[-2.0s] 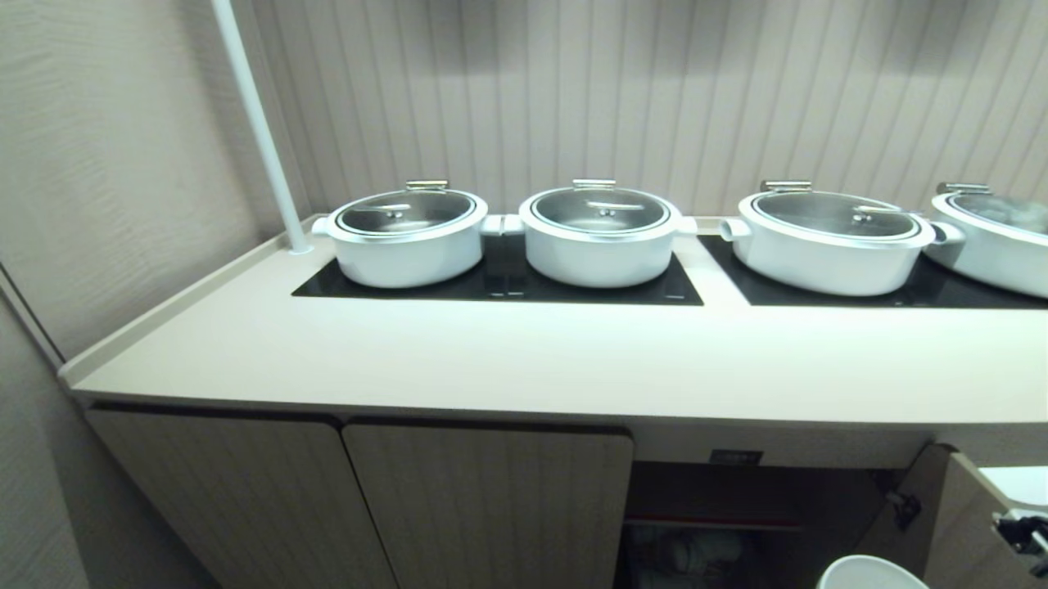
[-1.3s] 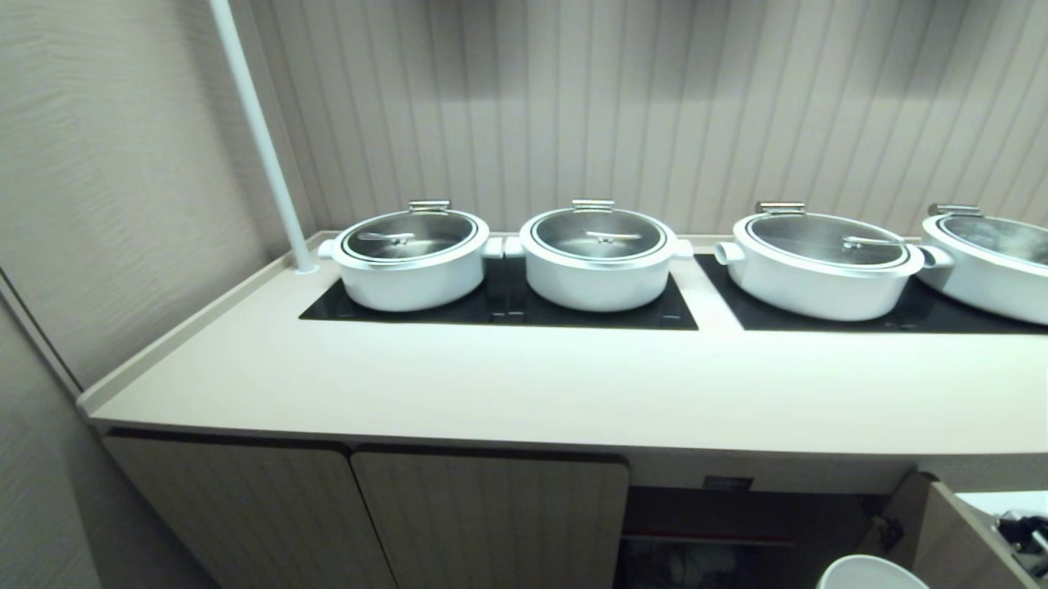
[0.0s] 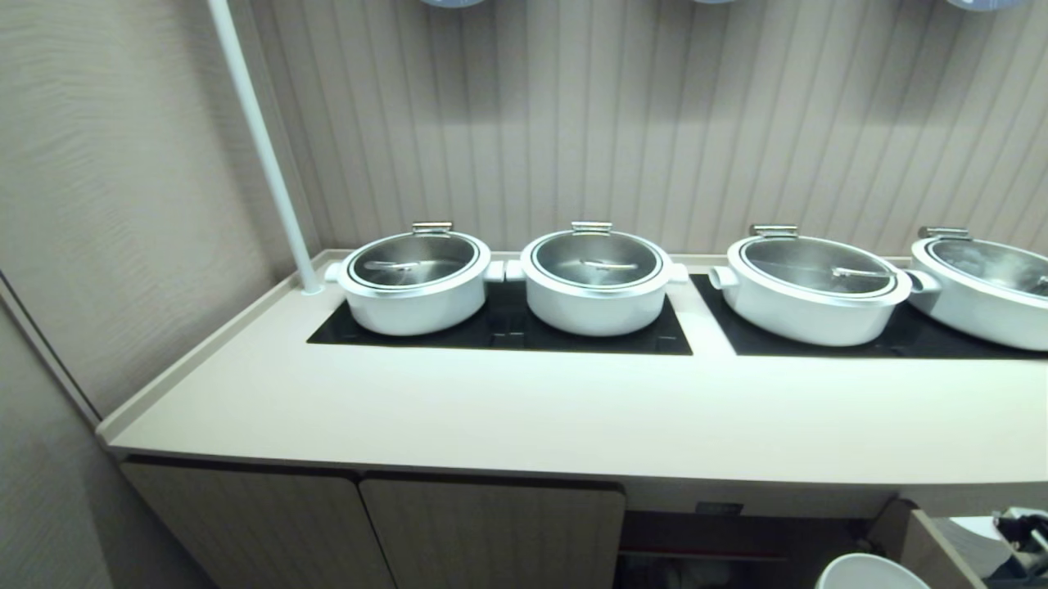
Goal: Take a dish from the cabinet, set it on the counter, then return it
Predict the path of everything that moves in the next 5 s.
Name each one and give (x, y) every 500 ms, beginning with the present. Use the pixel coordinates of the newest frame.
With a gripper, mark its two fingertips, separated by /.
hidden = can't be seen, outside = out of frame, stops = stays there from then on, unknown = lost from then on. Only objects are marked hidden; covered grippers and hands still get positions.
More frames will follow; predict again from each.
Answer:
white bowl: (874, 581) (873, 581) (873, 581) (874, 581) (875, 581) (876, 580) (873, 574) (864, 556) (828, 499) (775, 445) (734, 417)
robot's right gripper: outside outside outside outside outside outside outside (906, 566)/(914, 567) (865, 498)/(872, 499) (806, 447)/(812, 447) (761, 419)/(767, 420)

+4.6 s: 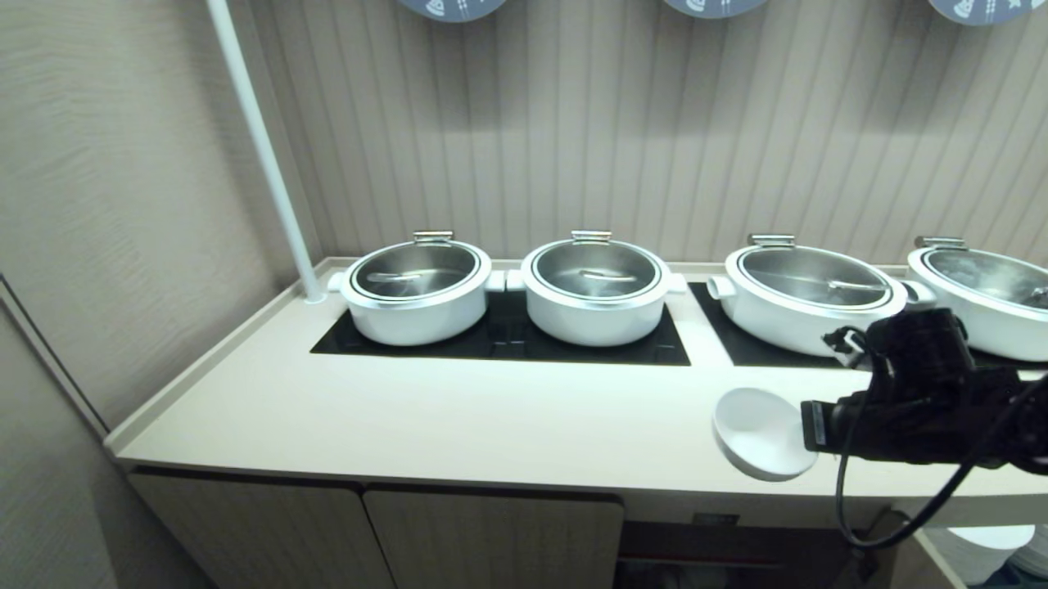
white bowl: (765, 434) (728, 413) (717, 404) (715, 409) (713, 414) stops
robot's right gripper: (794, 437)/(800, 438) (757, 417)/(762, 418) (745, 409)/(751, 410) (740, 406)/(745, 407) (739, 413)/(744, 414) (739, 420)/(744, 421) (731, 419)/(752, 423) (718, 412)/(764, 422) (715, 396)/(771, 409) (727, 374)/(778, 385) (775, 370)/(778, 370)

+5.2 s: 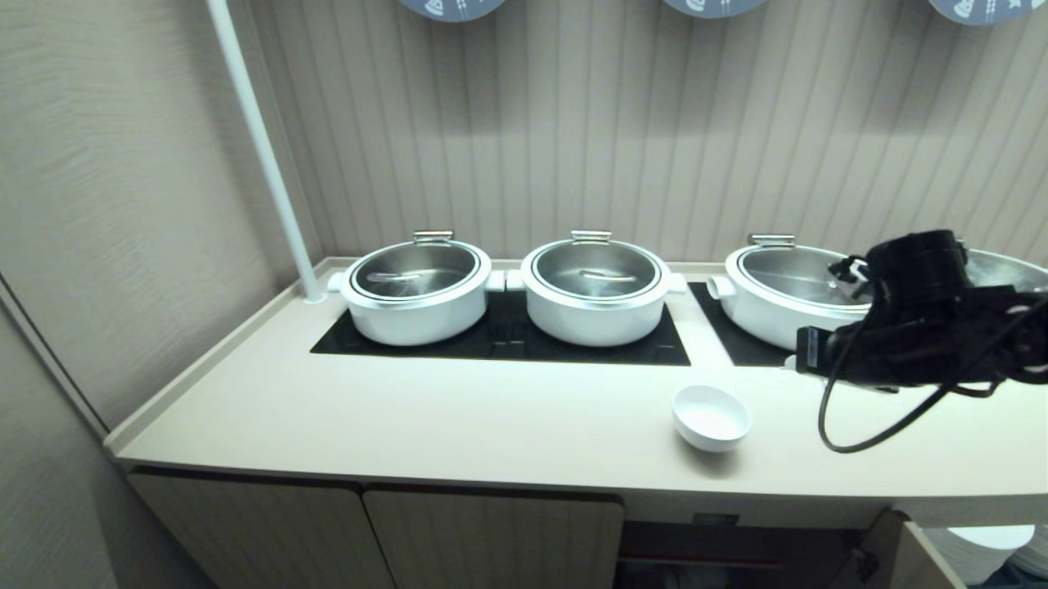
robot's right gripper: (792, 368)/(795, 369) (858, 389)/(861, 390) (901, 463)/(904, 463) (952, 572)/(955, 571) outside outside outside outside outside outside outside

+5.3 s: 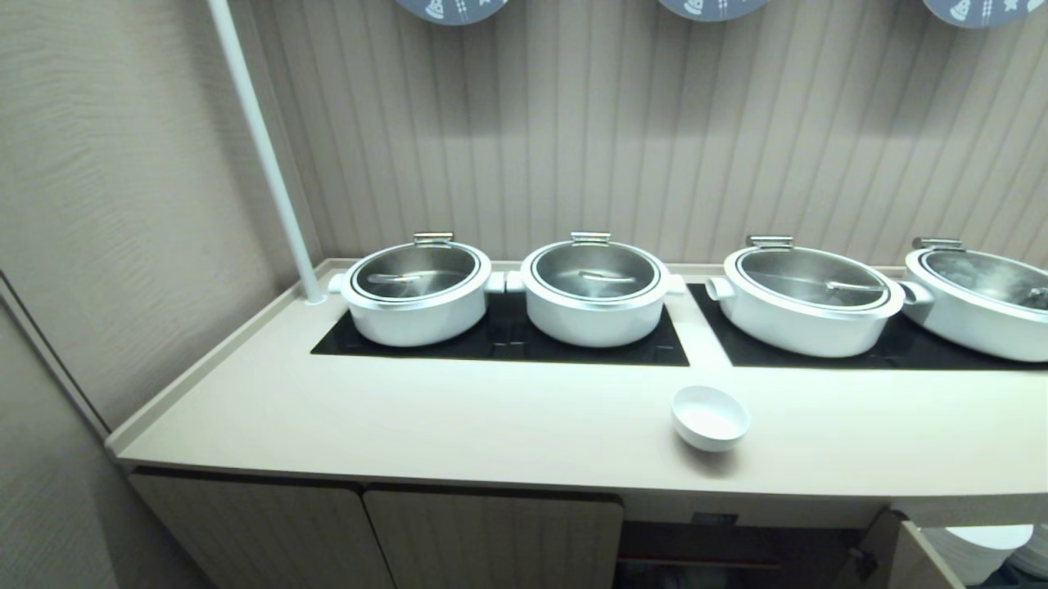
robot's right gripper: outside (1031, 433)/(1034, 432) (950, 339)/(953, 338) (875, 336)/(878, 336) (832, 400)/(835, 400) (791, 393)/(794, 393) (771, 377)/(773, 377) (772, 389)/(778, 390) (750, 394)/(797, 398) (741, 393)/(803, 399) (728, 393)/(794, 400)

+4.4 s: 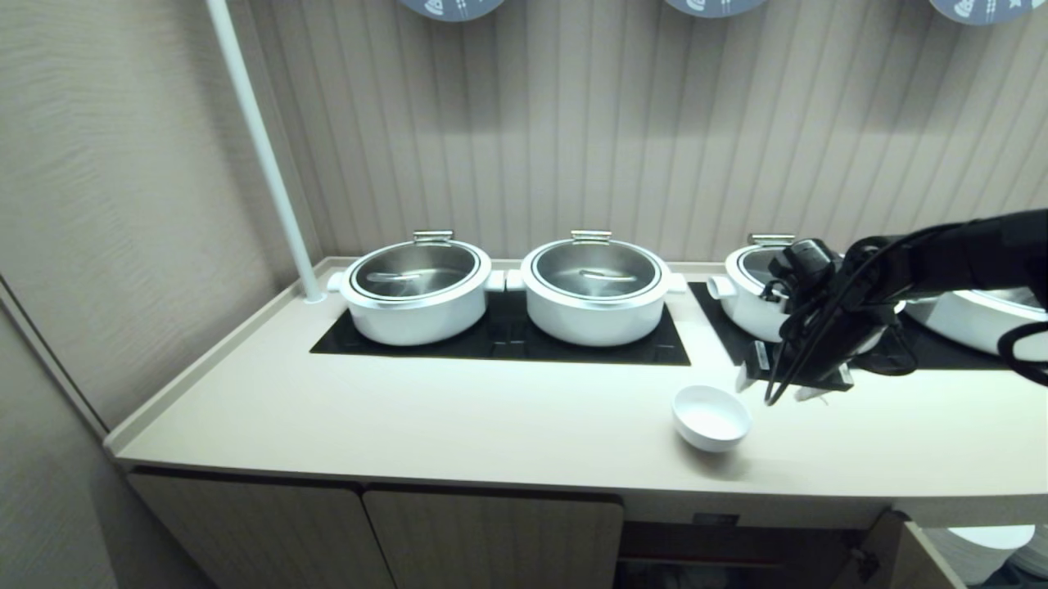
robot's right gripper: (742, 392)/(802, 398) (731, 392)/(797, 399) (713, 396)/(775, 403) (704, 403)/(766, 410) (703, 409)/(765, 415) (702, 413)/(763, 417) (702, 413)/(762, 418) (701, 414)/(762, 418) (716, 411)/(743, 413) (727, 412)/(731, 413) (731, 410)/(735, 411)

